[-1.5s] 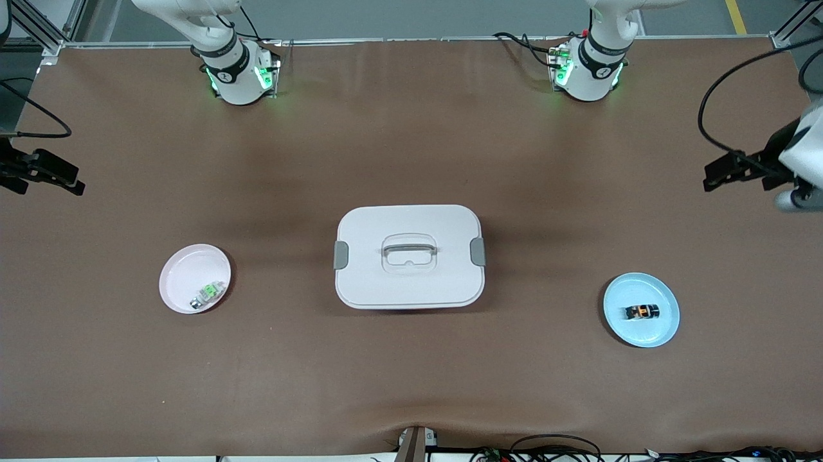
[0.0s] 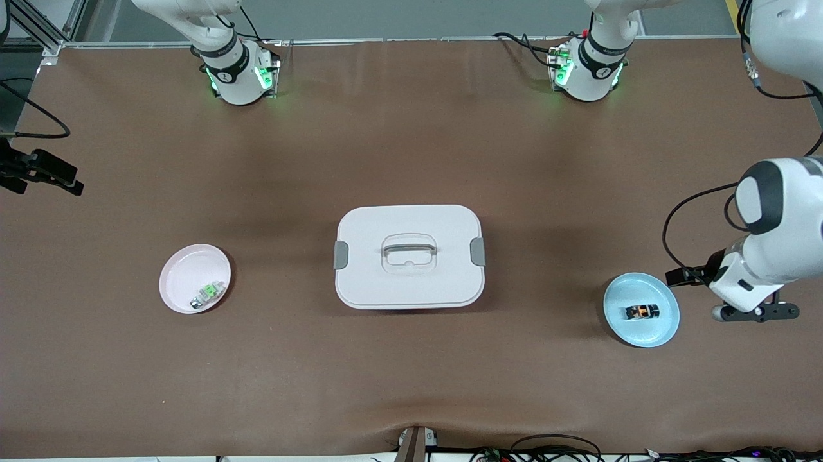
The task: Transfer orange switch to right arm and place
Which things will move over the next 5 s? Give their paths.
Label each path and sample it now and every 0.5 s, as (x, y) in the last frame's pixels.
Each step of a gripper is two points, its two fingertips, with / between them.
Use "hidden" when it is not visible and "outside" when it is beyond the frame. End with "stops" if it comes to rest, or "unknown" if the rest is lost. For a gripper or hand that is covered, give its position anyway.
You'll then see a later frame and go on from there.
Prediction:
small black and orange switch: (642, 312) (642, 312) (642, 312) (642, 312) (642, 312) (642, 312) (643, 312) (646, 312) (649, 313) (651, 301) (645, 272)
robot's left gripper: (671, 284)/(713, 281) (651, 300)/(689, 297) (641, 306)/(677, 302) (634, 311)/(670, 308) (632, 312)/(668, 309) (630, 312)/(663, 309) (630, 312)/(658, 310) (630, 312)/(656, 310) (637, 318)/(663, 316) (646, 311)/(675, 310) (637, 277)/(667, 275)

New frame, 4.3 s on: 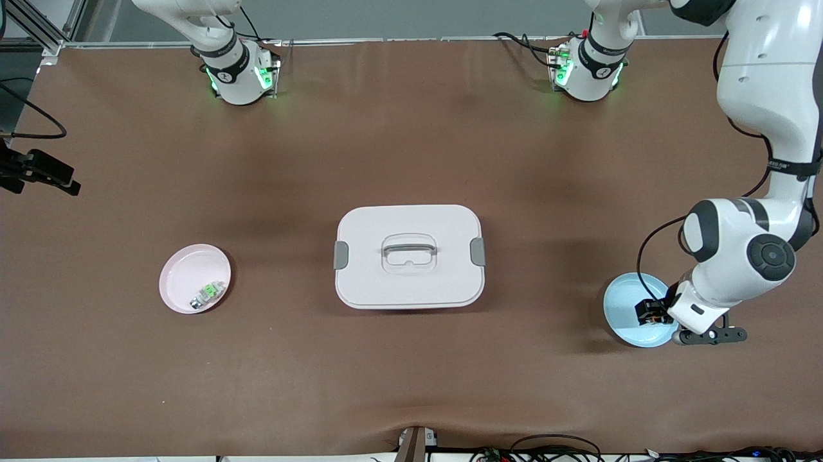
small black and orange switch: (651, 313) (652, 287) (626, 251) (571, 221) (516, 208) (466, 209) (421, 195) (393, 187) (393, 191) stops
robot's left gripper: (643, 317)/(671, 316) (646, 296)/(676, 295) (621, 254)/(651, 250) (567, 225)/(595, 214) (510, 206)/(535, 191) (457, 211)/(478, 190) (414, 198)/(434, 174) (389, 191)/(407, 166) (386, 197)/(403, 171) stops
robot's right gripper: (24, 189)/(76, 190) (23, 190)/(75, 191) (18, 183)/(71, 185) (17, 178)/(68, 181) (69, 178)/(103, 177) (105, 166)/(129, 168) (167, 153)/(186, 159) (242, 143)/(264, 147) (297, 136)/(318, 139) (334, 143)/(354, 144) (353, 163)/(372, 165)

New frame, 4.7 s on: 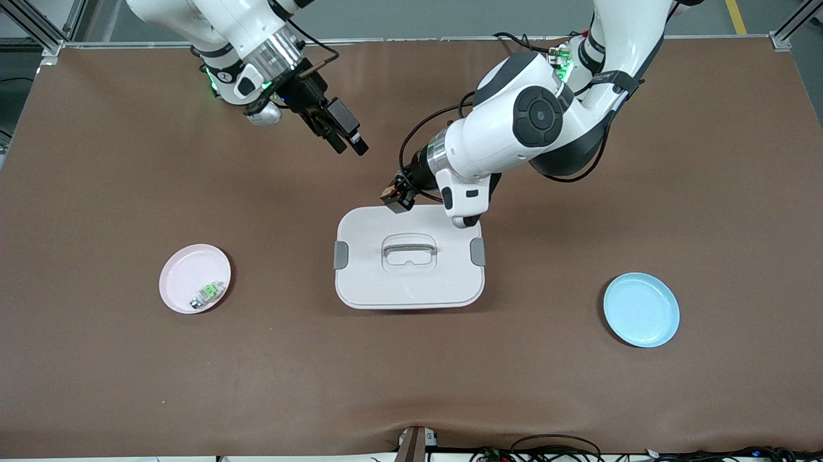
robot's left gripper: (387, 200)/(404, 173) (388, 201)/(405, 175) (388, 201)/(404, 175) (388, 202)/(404, 176) (389, 204)/(405, 178) (391, 206)/(407, 180) (390, 206)/(407, 179) (391, 206)/(407, 179) (392, 207)/(408, 181) (390, 210)/(411, 175) (401, 218)/(423, 182)
robot's right gripper: (343, 151)/(363, 153) (360, 166)/(380, 167) (375, 171)/(399, 169) (376, 187)/(403, 183) (377, 196)/(402, 195) (379, 197)/(404, 198) (386, 197)/(411, 198) (399, 202)/(411, 203) (400, 203)/(412, 204) (401, 205)/(413, 206) (403, 208)/(417, 208)

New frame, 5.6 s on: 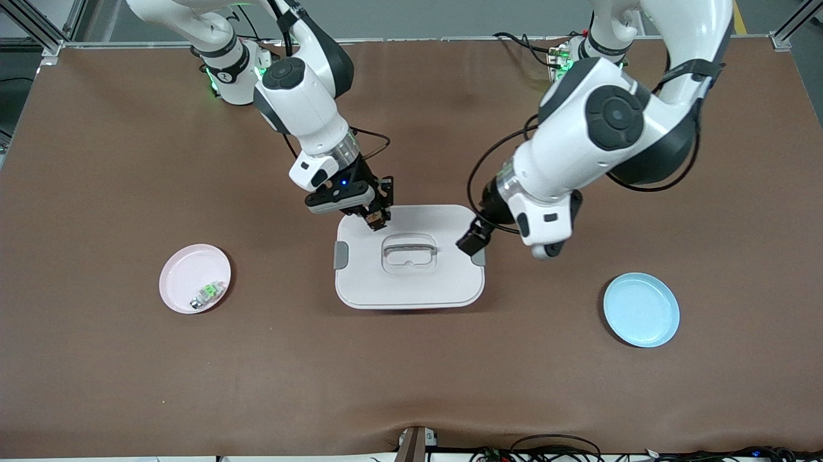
small black and orange switch: (378, 218) (338, 226) (281, 238) (214, 243) (180, 247) (169, 254) (179, 262) (184, 271) stops
robot's left gripper: (461, 244)/(482, 208) (528, 259)/(557, 228) (596, 259)/(631, 231) (677, 251)/(720, 230) (706, 237)/(755, 223) (733, 216)/(787, 206) (730, 195)/(789, 188) (721, 169)/(778, 166) (715, 165)/(772, 163) stops
robot's right gripper: (371, 221)/(388, 218) (333, 228)/(348, 220) (272, 245)/(285, 232) (207, 252)/(218, 237) (172, 258)/(181, 243) (165, 264)/(173, 249) (179, 271)/(186, 257) (182, 280)/(188, 266) stops

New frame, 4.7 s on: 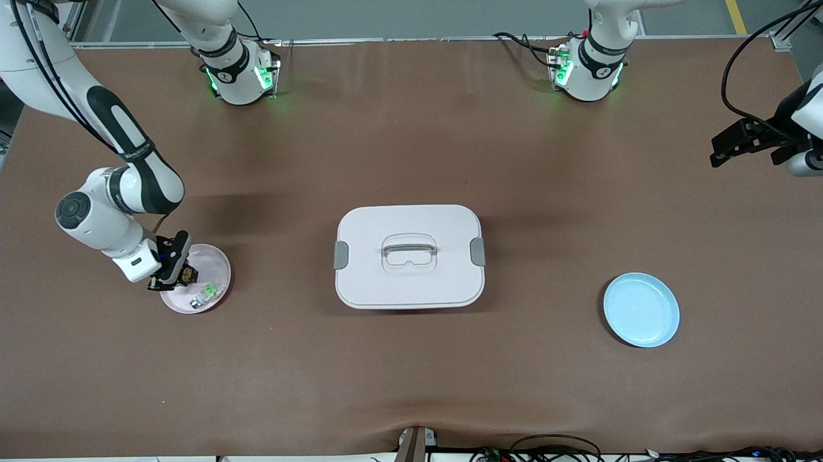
robot's right gripper: (182, 284)/(188, 271) (183, 286)/(190, 269) (177, 292)/(190, 261) (164, 288)/(179, 255) (115, 290)/(143, 259) (71, 265)/(112, 244) (46, 260)/(96, 244) (53, 236)/(106, 228) (24, 224)/(80, 217) outside/(46, 198) outside/(46, 172)

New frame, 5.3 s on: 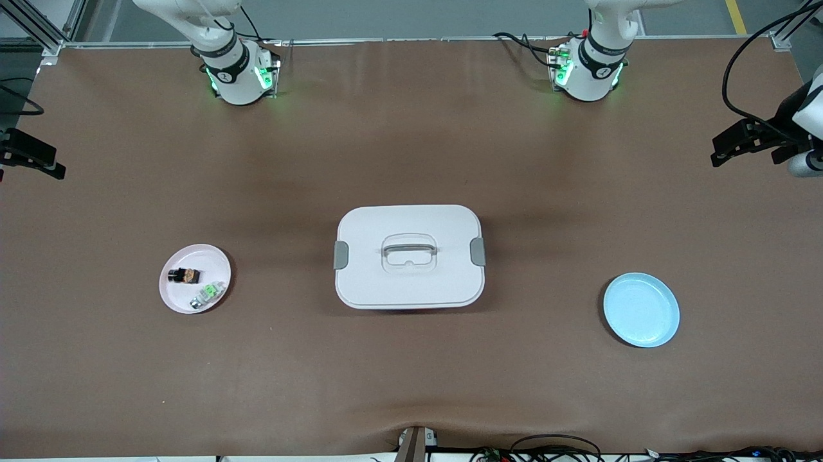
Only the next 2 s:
robot's left gripper: (715, 162)/(771, 160) (717, 163)/(773, 160) (715, 163)/(771, 160) (709, 161)/(764, 159) (702, 149)/(758, 149)
robot's right gripper: (4, 177)/(61, 174) (4, 173)/(61, 171) (11, 168)/(65, 167) stops

